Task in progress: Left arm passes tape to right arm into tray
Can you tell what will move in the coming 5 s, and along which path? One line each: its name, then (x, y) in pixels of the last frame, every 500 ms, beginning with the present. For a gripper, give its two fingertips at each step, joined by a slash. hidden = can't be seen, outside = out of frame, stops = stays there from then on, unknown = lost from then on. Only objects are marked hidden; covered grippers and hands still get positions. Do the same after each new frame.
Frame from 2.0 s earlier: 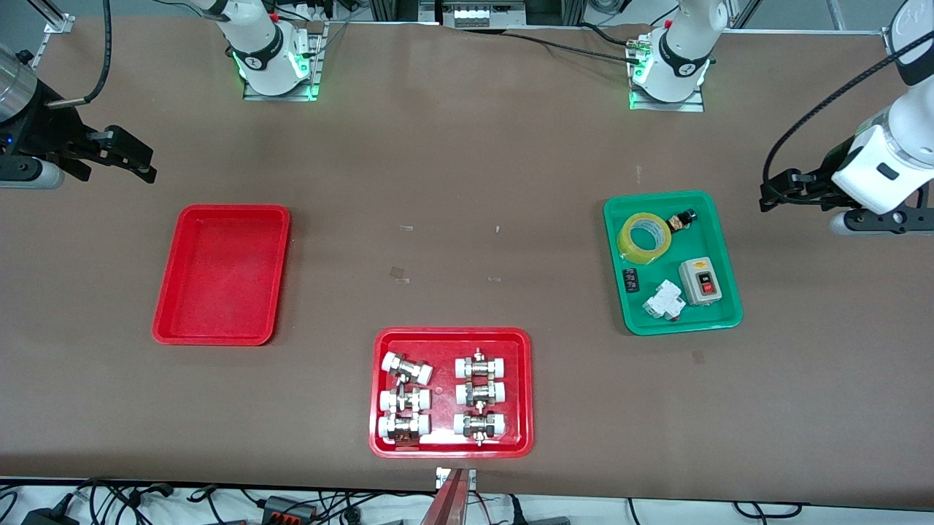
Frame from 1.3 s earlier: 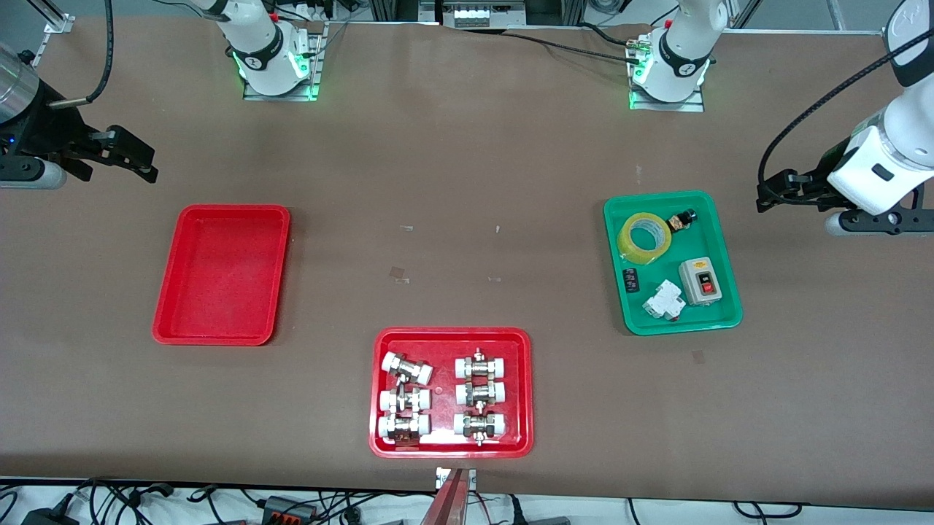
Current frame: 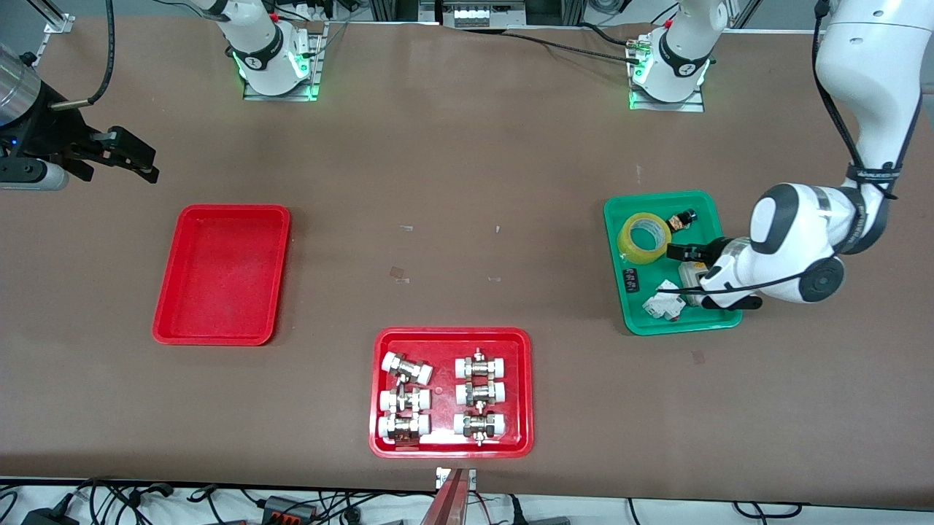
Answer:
yellow tape roll: (644, 238) (644, 238) (644, 238) (644, 238) (653, 235) (616, 231) (552, 229) (491, 239) (432, 257) (396, 276) (388, 290)
robot's left gripper: (667, 248)/(704, 249) (651, 242)/(686, 241) (650, 239)/(681, 236) (655, 237)/(667, 236) (671, 233)/(679, 233) (663, 231)/(674, 233) (599, 213)/(609, 215) (486, 237)/(495, 238) (428, 251)/(436, 247) (401, 262)/(407, 256) (395, 273)/(401, 266)
robot's right gripper: (93, 176)/(153, 177) (93, 175)/(153, 177) (93, 175)/(153, 177) (93, 175)/(153, 177) (93, 175)/(153, 177) (93, 173)/(153, 176) (104, 174)/(162, 177) (161, 175)/(211, 169) (243, 217)/(275, 203) (309, 251)/(335, 232) (344, 273)/(369, 256)

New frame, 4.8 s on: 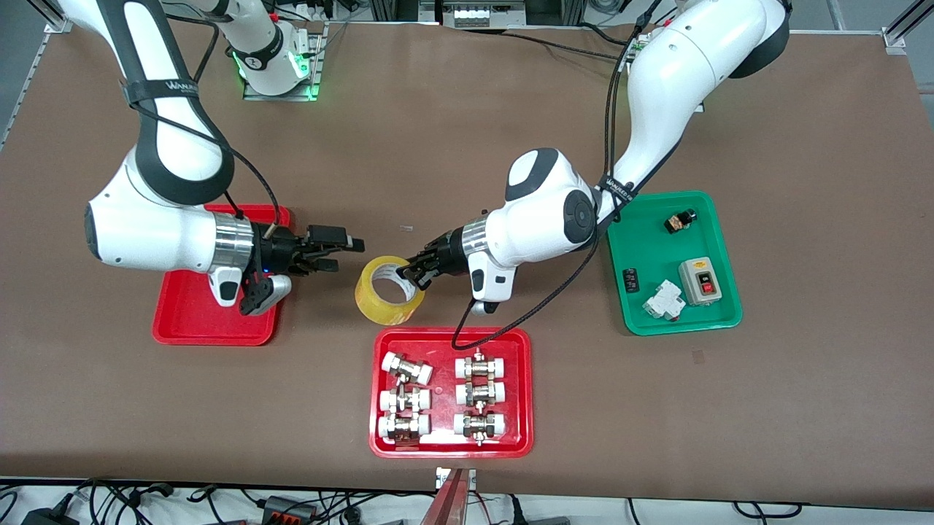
yellow tape roll: (388, 290) (388, 290) (388, 290) (388, 290) (345, 286) (280, 278) (239, 258) (231, 254) (219, 261) (217, 271) (216, 274)
robot's left gripper: (397, 273)/(402, 266) (395, 273)/(401, 266) (396, 274)/(402, 267) (394, 279)/(406, 267) (462, 308)/(494, 281) (625, 299)/(662, 272) (745, 254)/(803, 254) (741, 243)/(799, 244) (747, 240)/(806, 244) (752, 231)/(812, 231) (763, 222)/(822, 220)
robot's right gripper: (338, 265)/(363, 247) (353, 286)/(376, 269) (363, 289)/(377, 279) (364, 289)/(378, 279) (359, 291)/(373, 282) (253, 276)/(267, 269) (209, 257)/(217, 249) (218, 255)/(226, 246) (193, 271)/(214, 250) (173, 282)/(200, 255) (133, 250)/(180, 231)

